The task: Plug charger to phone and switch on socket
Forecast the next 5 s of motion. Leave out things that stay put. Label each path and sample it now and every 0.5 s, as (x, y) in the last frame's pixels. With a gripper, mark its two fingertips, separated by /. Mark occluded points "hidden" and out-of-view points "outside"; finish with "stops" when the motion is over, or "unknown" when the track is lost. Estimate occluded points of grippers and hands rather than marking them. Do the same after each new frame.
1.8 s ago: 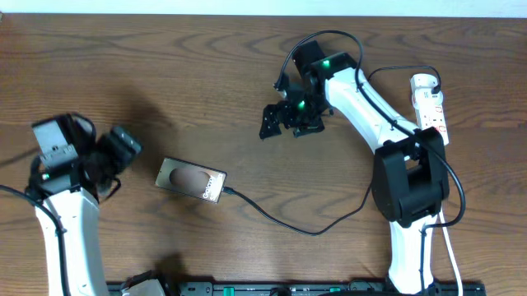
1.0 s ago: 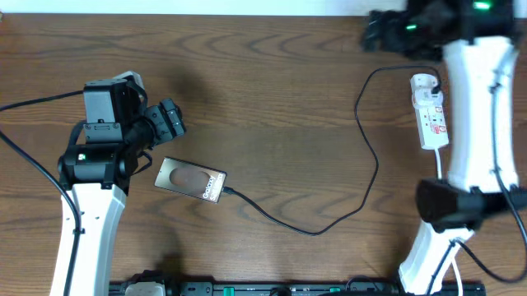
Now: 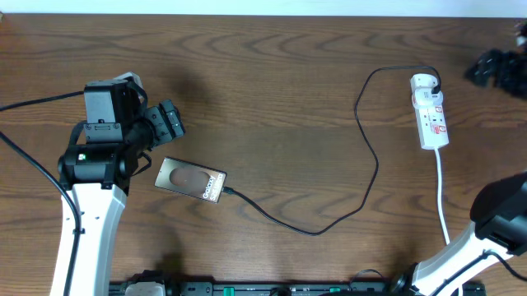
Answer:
robot's right gripper: (465, 76)/(503, 89) (433, 103)/(464, 113) (423, 96)/(455, 105) (417, 98)/(446, 110) (410, 99)/(437, 110) (411, 97)/(439, 107) (410, 97)/(438, 107) (407, 97)/(437, 105) (408, 97)/(436, 106) (401, 100)/(427, 111) (399, 100)/(422, 112)

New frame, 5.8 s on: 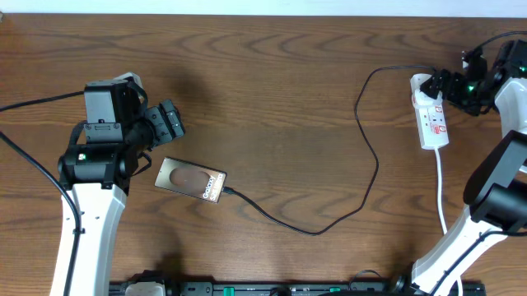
robot's right gripper: (422, 88)/(450, 100) (410, 93)/(435, 104) stops

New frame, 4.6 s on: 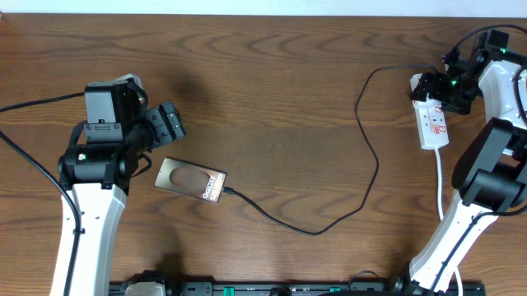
robot's right gripper: (413, 97)/(441, 107) (409, 96)/(438, 105) (409, 96)/(438, 105) (408, 98)/(438, 106) (408, 98)/(437, 106) (408, 99)/(436, 107) (410, 100)/(436, 108) (409, 99)/(434, 108) (411, 103)/(435, 113) (458, 65)/(494, 90) (467, 59)/(505, 86)

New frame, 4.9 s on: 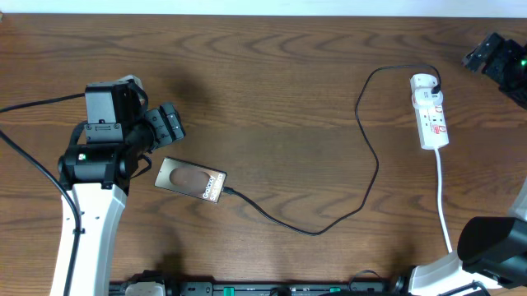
robot's left gripper: (142, 127)/(179, 115) (142, 135)/(179, 122) (125, 130)/(164, 121) (138, 161)/(179, 160) (142, 168)/(182, 168) stops
robot's right gripper: (467, 59)/(505, 86) (467, 59)/(505, 86) (468, 59)/(505, 86) (467, 59)/(505, 86) (467, 59)/(505, 86) (467, 59)/(505, 86) (467, 59)/(505, 86) (451, 29)/(492, 50) (391, 81)/(442, 76) (380, 153)/(426, 149) (376, 170)/(420, 167)

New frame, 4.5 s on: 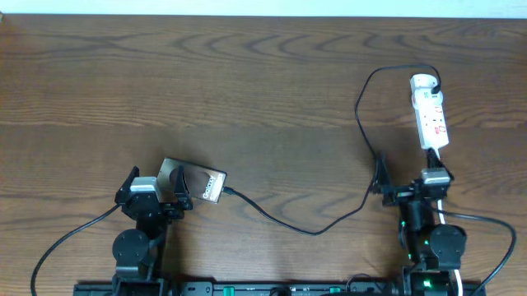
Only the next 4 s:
robot's right gripper: (380, 153)/(426, 149) (376, 170)/(420, 167) stops

